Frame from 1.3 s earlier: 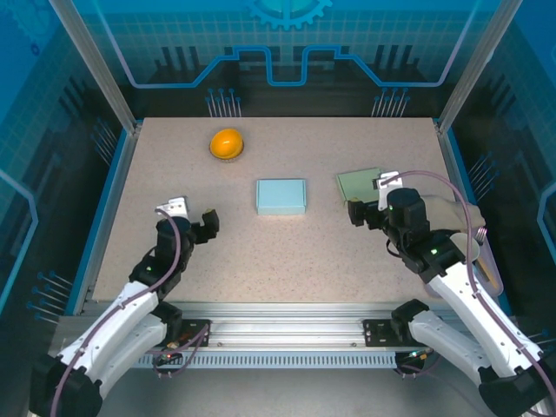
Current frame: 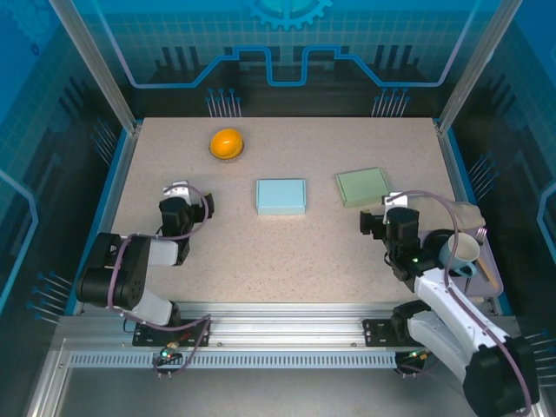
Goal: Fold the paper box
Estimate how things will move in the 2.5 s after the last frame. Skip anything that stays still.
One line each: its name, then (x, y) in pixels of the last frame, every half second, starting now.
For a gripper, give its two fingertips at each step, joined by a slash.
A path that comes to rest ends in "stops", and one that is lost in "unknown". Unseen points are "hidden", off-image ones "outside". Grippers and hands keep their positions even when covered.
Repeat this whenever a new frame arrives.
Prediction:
robot's right gripper: (369, 211)/(402, 211) (372, 201)/(402, 203) (360, 193)/(389, 189) stops

